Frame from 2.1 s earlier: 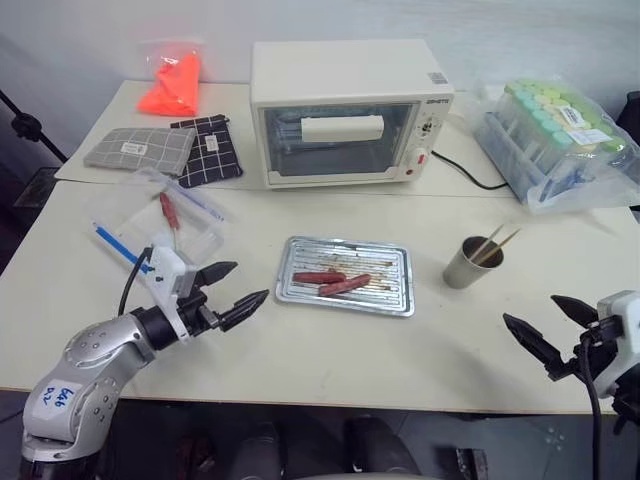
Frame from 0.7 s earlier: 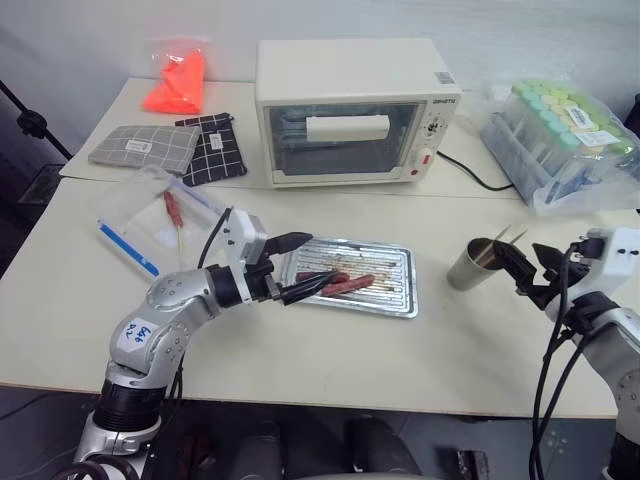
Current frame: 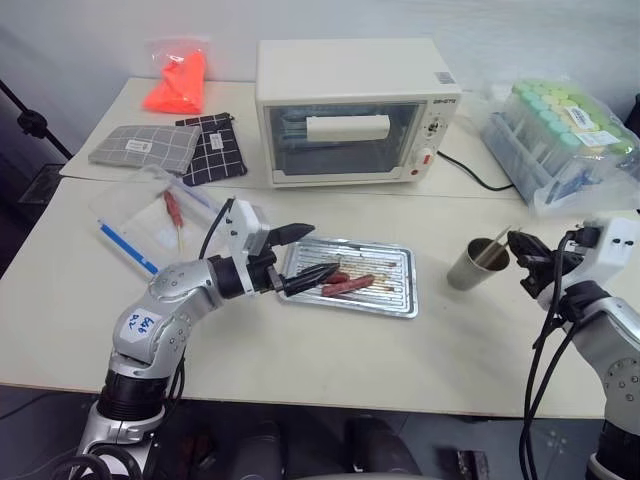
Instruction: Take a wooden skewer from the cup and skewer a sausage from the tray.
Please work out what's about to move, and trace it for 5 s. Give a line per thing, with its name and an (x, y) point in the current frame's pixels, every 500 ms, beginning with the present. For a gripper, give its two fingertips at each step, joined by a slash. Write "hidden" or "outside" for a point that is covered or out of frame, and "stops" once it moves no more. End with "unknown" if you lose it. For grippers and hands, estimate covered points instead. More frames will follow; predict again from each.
wooden skewer: (489, 254) (468, 200) (439, 137) (434, 127) (443, 125) (440, 121) (423, 124) (338, 151) (274, 198) stops
left gripper: (315, 227)/(340, 264) (341, 189)/(371, 230) (374, 145)/(410, 189) (394, 120)/(432, 156) (413, 120)/(434, 141) (421, 126)/(434, 140) (407, 133)/(413, 139) (320, 160)/(324, 166) (259, 201)/(263, 208) stops
right gripper: (508, 232)/(514, 231) (499, 167)/(503, 162) (483, 90)/(485, 83) (480, 85)/(480, 76) (488, 86)/(489, 77) (485, 83)/(486, 74) (477, 92)/(476, 82) (433, 156)/(433, 137) (372, 264)/(390, 228) (349, 291)/(358, 261) (337, 301)/(342, 274)

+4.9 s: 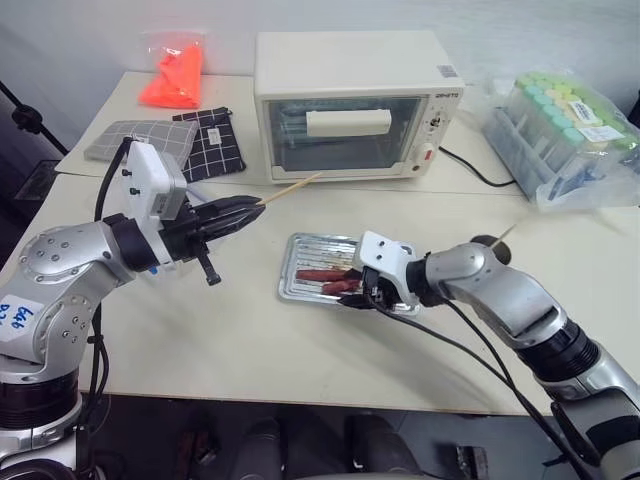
wooden skewer: (277, 195) (277, 194) (278, 194) (282, 198) (273, 210) (300, 244) (314, 260) (316, 260) (317, 260) (318, 257) (316, 254)
red sausage: (348, 284) (349, 286) (350, 288) (353, 287) (368, 271) (394, 270) (405, 270) stops
left gripper: (262, 199)/(266, 206) (262, 198)/(266, 205) (262, 198)/(266, 205) (266, 202)/(270, 209) (262, 209)/(265, 216) (282, 240)/(282, 247) (294, 254)/(292, 262) (295, 253)/(294, 261) (297, 252)/(295, 261) (297, 249)/(295, 257) (295, 246)/(294, 255)
right gripper: (337, 301)/(343, 274) (336, 300)/(340, 273) (335, 298)/(339, 276) (338, 296)/(342, 278) (355, 275)/(358, 264) (375, 276)/(378, 263) stops

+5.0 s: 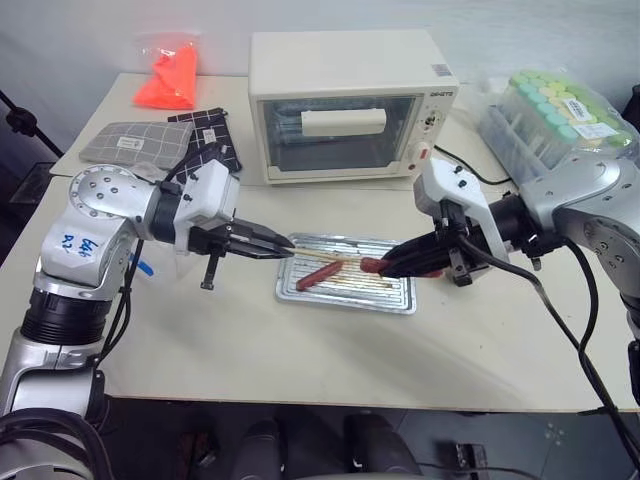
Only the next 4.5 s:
wooden skewer: (316, 254) (324, 253) (324, 251) (319, 249) (324, 251) (336, 253) (346, 252) (307, 246) (199, 214) (143, 203)
red sausage: (402, 269) (393, 267) (395, 265) (401, 264) (398, 264) (392, 263) (394, 260) (347, 245) (216, 192) (146, 172)
left gripper: (295, 246)/(294, 255) (303, 245)/(302, 253) (303, 243)/(301, 251) (298, 242)/(297, 250) (303, 243)/(302, 251) (314, 243)/(313, 251) (324, 243)/(322, 251) (290, 242)/(289, 249) (191, 220)/(195, 223) (141, 214)/(147, 213)
right gripper: (378, 274)/(381, 260) (369, 272)/(373, 258) (372, 269)/(375, 255) (378, 268)/(381, 254) (374, 269)/(378, 254) (368, 267)/(372, 252) (359, 264)/(362, 248) (355, 251)/(360, 226) (369, 215)/(379, 188) (374, 197)/(390, 166)

